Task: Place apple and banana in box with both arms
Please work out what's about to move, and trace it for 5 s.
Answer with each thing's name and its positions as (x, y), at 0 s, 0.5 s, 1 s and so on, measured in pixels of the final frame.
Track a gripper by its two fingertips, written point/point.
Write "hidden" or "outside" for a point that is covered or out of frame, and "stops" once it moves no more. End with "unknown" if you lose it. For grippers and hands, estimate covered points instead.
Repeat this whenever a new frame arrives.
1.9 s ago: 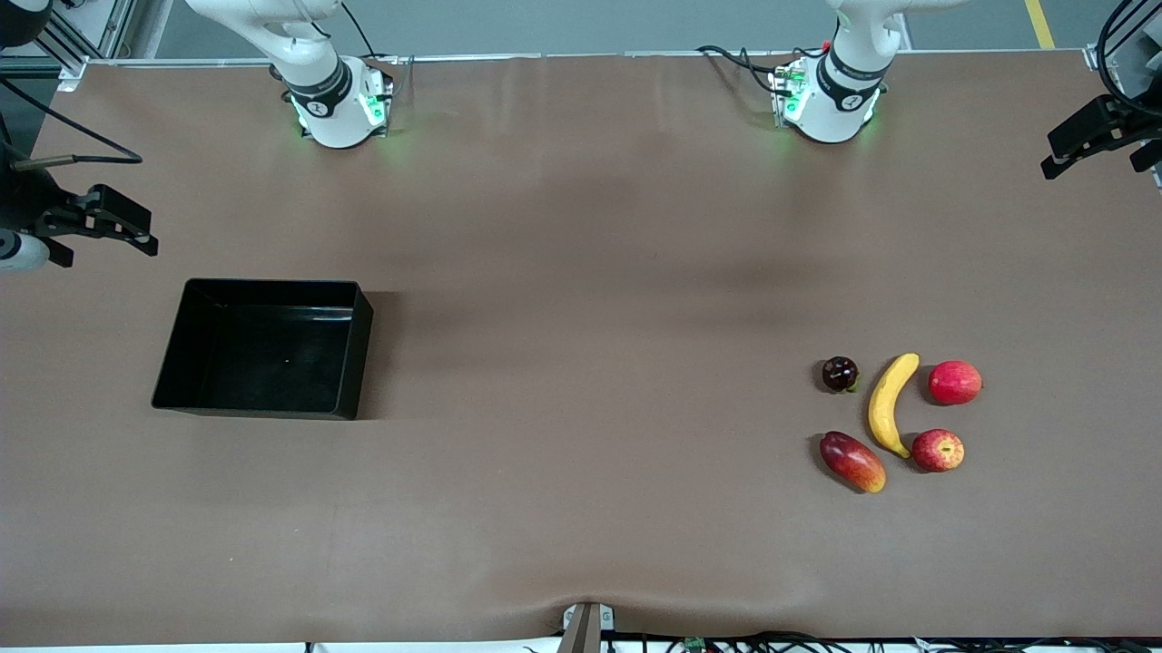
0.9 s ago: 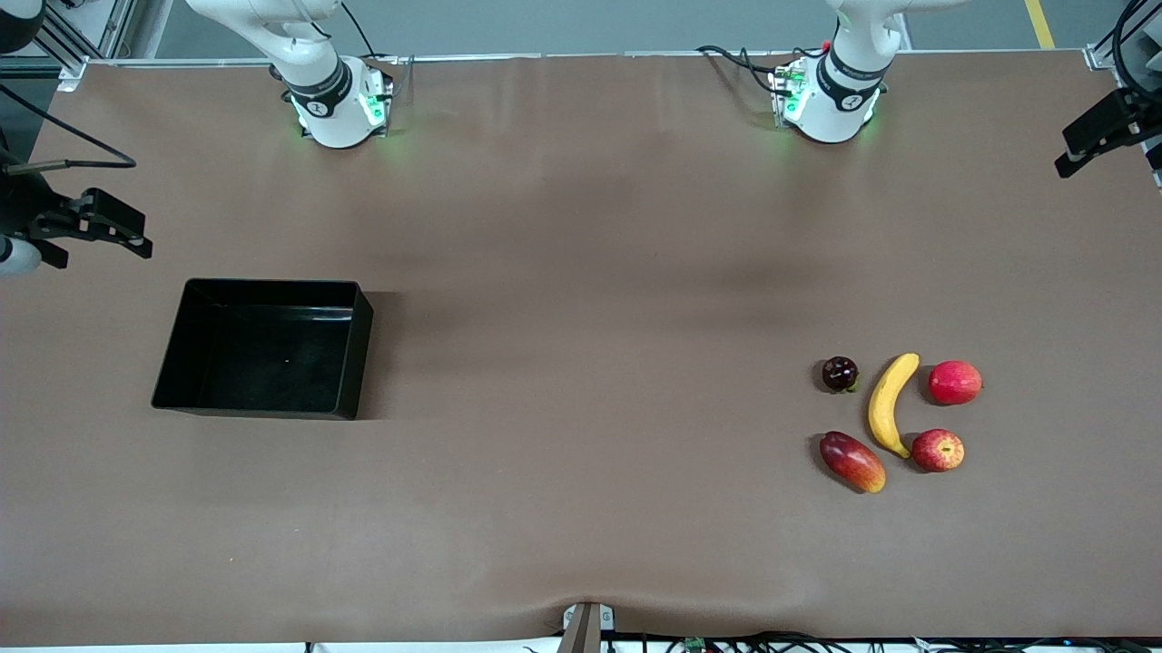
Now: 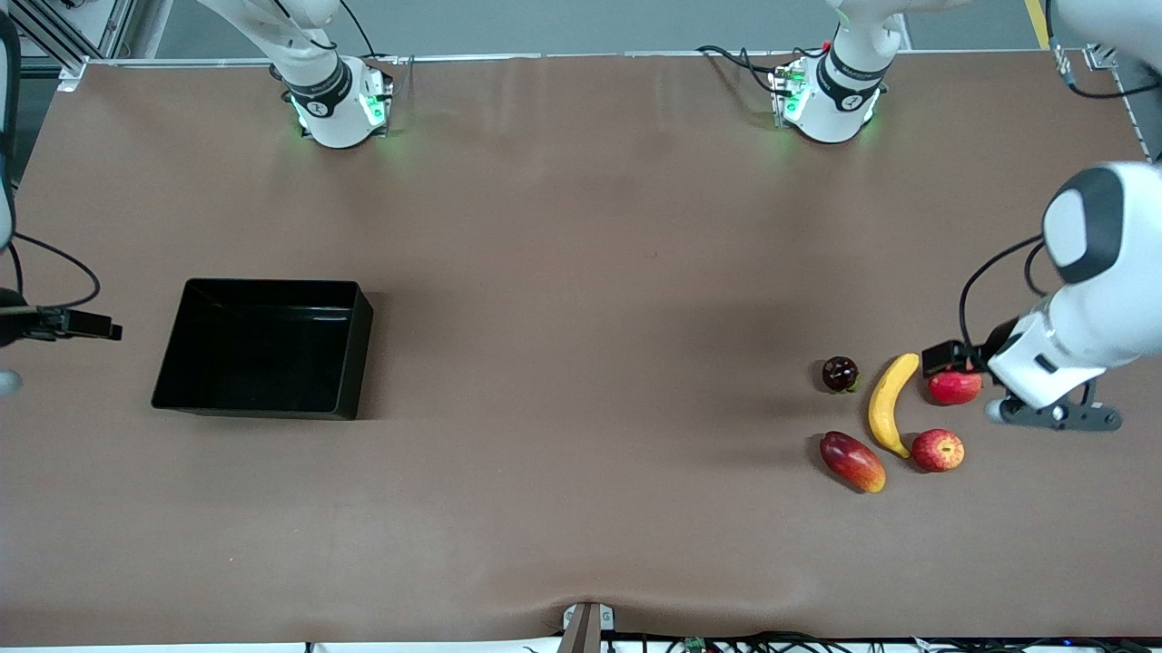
black box: (263, 348) (263, 348) (262, 348) (286, 339) (329, 330) (475, 327) (607, 329) (656, 334) stops
red-yellow apple: (937, 450) (937, 450) (937, 450) (936, 451) (936, 453) (947, 461) (955, 461) (937, 447) (857, 410) hidden hidden
robot's left gripper: (928, 374)/(991, 380) (940, 436)/(999, 453) (927, 447)/(981, 463) (920, 446)/(972, 462) (917, 450)/(954, 461) (930, 460)/(969, 471) (942, 462)/(982, 472) (917, 446)/(960, 451) (820, 409)/(863, 407) (689, 364)/(727, 356) (683, 340)/(719, 335)
robot's right gripper: (56, 334)/(116, 334) (105, 358)/(155, 356) (160, 350)/(175, 350) (172, 342)/(175, 342) (223, 347)/(226, 347) (376, 337)/(378, 337) (521, 327)/(523, 327) (558, 330)/(570, 331) (485, 335)/(536, 339) (314, 333)/(374, 349) (134, 284)/(207, 291)

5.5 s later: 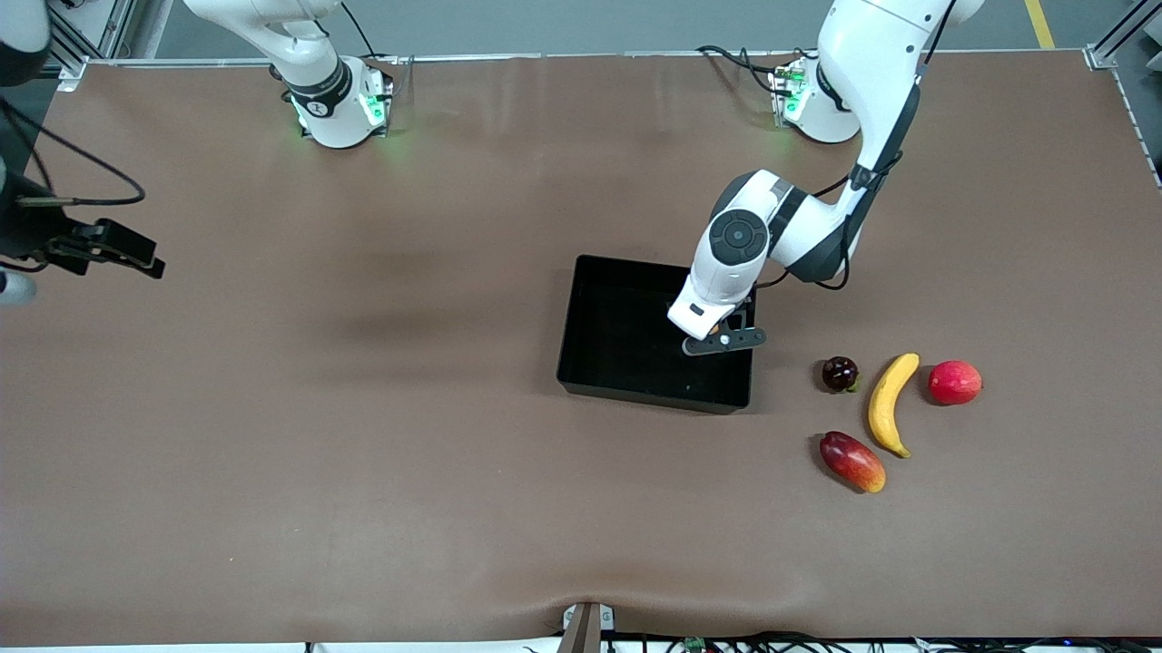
yellow banana: (890, 404) (890, 404) (890, 404) (890, 404) (890, 404) (890, 404) (890, 404) (890, 402) (871, 390) (779, 353) (680, 329)
robot's left gripper: (684, 325)/(718, 321) (678, 326)/(711, 322) (666, 326)/(713, 321) (727, 328)/(784, 322) (880, 359)/(938, 369) (889, 380)/(937, 405) (869, 378)/(910, 404) (879, 387)/(895, 397) (869, 361)/(888, 373) (762, 326)/(782, 336) (659, 305)/(677, 312)
robot's right gripper: (87, 268)/(157, 271) (65, 263)/(135, 266) (41, 267)/(114, 268) stops

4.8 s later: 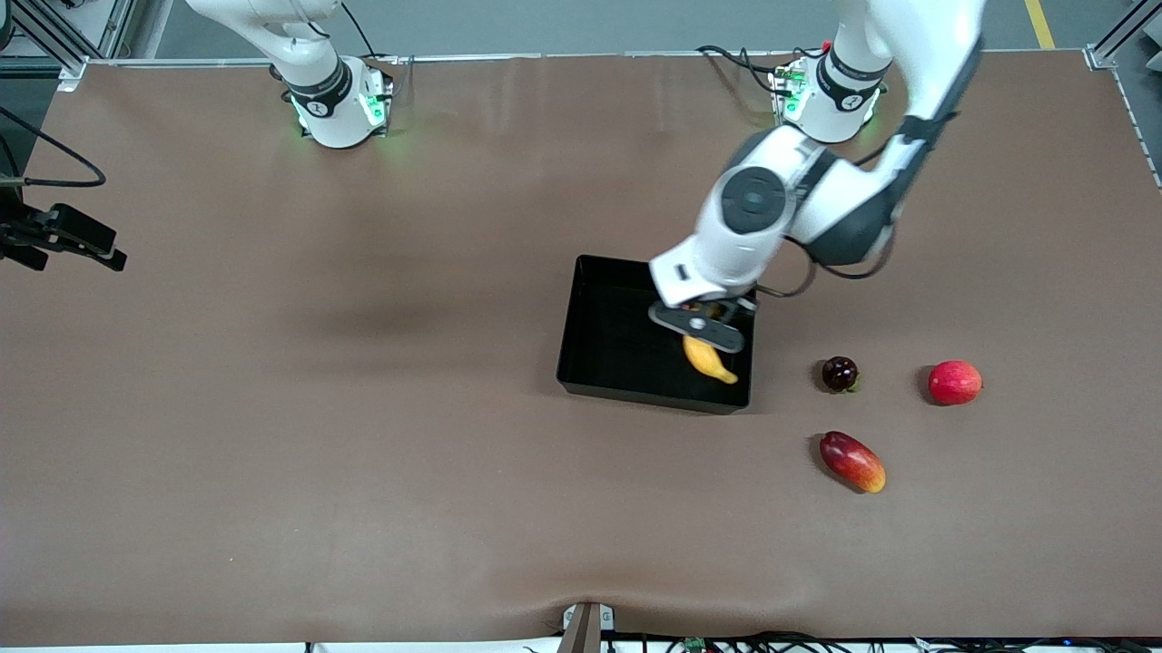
yellow banana: (706, 330) (639, 327) (616, 325) stops
robot's left gripper: (690, 308)/(710, 316) (623, 310)/(641, 316) (599, 313)/(617, 318) (600, 317)/(617, 322) (592, 327)/(632, 339) (694, 361)/(756, 365) (829, 332)/(903, 330) (900, 268)/(981, 268) (945, 221)/(1023, 214) (980, 187)/(1059, 179) (997, 195)/(1076, 189)

